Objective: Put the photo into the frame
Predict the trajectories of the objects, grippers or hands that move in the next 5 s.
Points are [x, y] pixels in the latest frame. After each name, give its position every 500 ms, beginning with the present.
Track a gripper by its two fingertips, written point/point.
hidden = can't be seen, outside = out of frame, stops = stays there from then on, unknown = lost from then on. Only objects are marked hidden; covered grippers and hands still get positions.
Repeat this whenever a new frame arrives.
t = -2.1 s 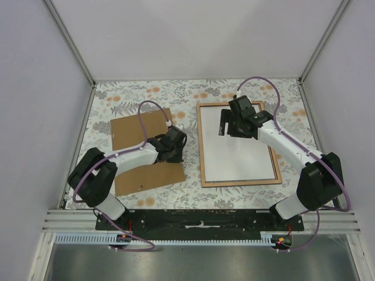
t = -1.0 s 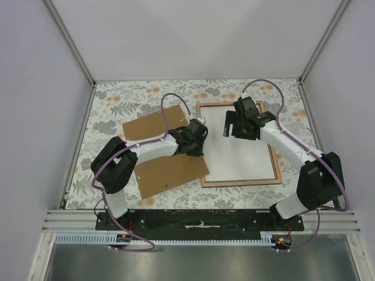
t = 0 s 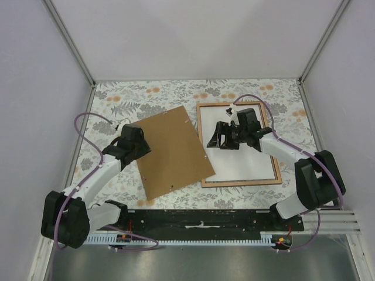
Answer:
brown backing board: [168, 150] [168, 150] [168, 150] [168, 149] [167, 147] [167, 143] [181, 127] [193, 115] [194, 116] [193, 116] [192, 119]
robot's left gripper: [140, 152]/[149, 148] [133, 163]/[139, 159] [135, 165]/[140, 161] [137, 163]/[141, 160] [136, 162]/[141, 158] [136, 161]/[143, 156] [139, 136]/[150, 128] [157, 126]/[163, 120] [164, 120]/[164, 118] [167, 120]/[167, 120] [166, 122]/[166, 122]
robot's right gripper: [208, 146]/[220, 147] [202, 150]/[212, 151] [199, 153]/[209, 154] [196, 152]/[204, 153] [193, 149]/[198, 150] [187, 145]/[188, 145] [205, 130]/[205, 130] [218, 126]/[218, 126] [222, 127]/[222, 127] [223, 127]/[223, 129] [232, 122]/[244, 127]

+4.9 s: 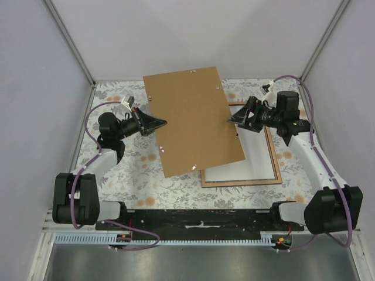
brown backing board: [192, 119] [191, 120] [191, 120] [190, 119] [191, 120] [195, 126] [204, 128] [216, 131] [219, 132] [216, 132] [214, 133]
wooden picture frame: [236, 142] [236, 142] [236, 142] [236, 142] [236, 142] [236, 142] [236, 142] [236, 142] [232, 141] [225, 140] [216, 138]
white photo sheet: [236, 142] [236, 142] [236, 142] [236, 142] [236, 142] [236, 142] [236, 142] [236, 142] [232, 141] [225, 140] [216, 138]
robot's left gripper: [166, 122]/[166, 122] [166, 122]/[166, 122] [166, 123]/[166, 123] [167, 122]/[167, 122] [166, 122]/[166, 122] [171, 124]/[171, 124] [178, 125]/[178, 125] [196, 128]/[196, 128] [198, 129]/[198, 129] [193, 128]/[193, 128] [193, 128]/[193, 128]
robot's right gripper: [228, 120]/[238, 125] [229, 133]/[245, 138] [218, 132]/[235, 135] [215, 133]/[234, 134] [214, 132]/[233, 131] [203, 131]/[221, 129] [248, 114]/[266, 122] [284, 137]/[286, 138] [281, 151]/[281, 151] [265, 151]/[265, 151] [254, 150]/[255, 151]

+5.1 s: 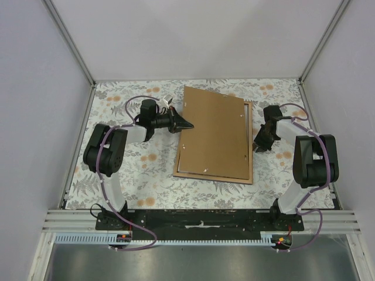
brown backing board: [214, 133] [215, 132] [215, 133] [215, 134] [214, 135] [214, 136] [212, 137] [206, 136] [200, 136] [195, 136] [195, 136]
wooden picture frame: [215, 138] [215, 138] [214, 138] [214, 138] [213, 138] [213, 137] [212, 137] [206, 136] [200, 136] [195, 136] [195, 136]
robot's left gripper: [193, 127]/[193, 127] [195, 125]/[195, 125] [196, 127]/[196, 127] [196, 128]/[197, 126] [191, 131]/[196, 126] [183, 129]/[191, 126] [171, 130]/[181, 128] [159, 141]/[163, 140] [147, 142]/[153, 140] [151, 141]/[159, 138] [151, 144]/[159, 141]
robot's right gripper: [253, 149]/[256, 151] [253, 146]/[255, 147] [252, 145]/[254, 147] [252, 144]/[255, 146] [251, 144]/[254, 145] [251, 143]/[254, 144] [250, 138]/[253, 140] [244, 135]/[248, 136] [235, 135]/[241, 136] [231, 141]/[242, 144] [227, 144]/[239, 146]

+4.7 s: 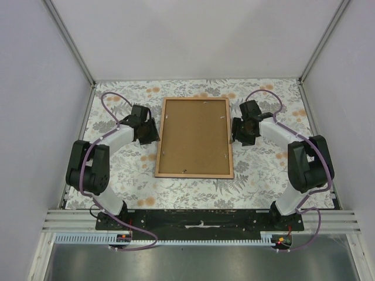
robot's right gripper: [231, 142]/[242, 144] [226, 146]/[238, 147] [224, 150]/[237, 151] [225, 153]/[235, 154] [226, 154]/[233, 154] [230, 154]/[230, 154] [229, 154]/[231, 154] [228, 157]/[232, 157] [229, 157]/[232, 157] [222, 128]/[234, 129] [223, 115]/[234, 117]

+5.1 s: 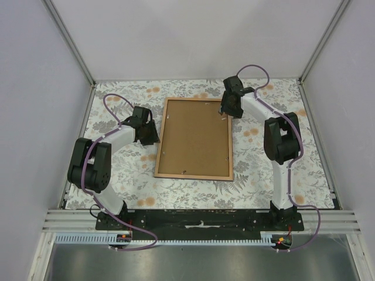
robot's right gripper: [223, 114]/[234, 117] [223, 118]/[232, 120] [226, 118]/[231, 120] stops

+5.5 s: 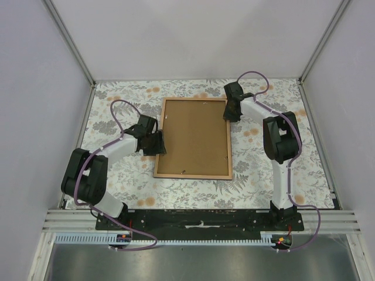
robot's left gripper: [155, 154]/[165, 152] [154, 155]/[163, 154] [154, 155]/[163, 154] [155, 156]/[164, 155] [156, 155]/[162, 154] [156, 155]/[161, 154] [156, 154]/[160, 154] [155, 152]/[159, 152] [154, 151]/[157, 151] [154, 147]/[157, 147] [152, 144]/[157, 142]

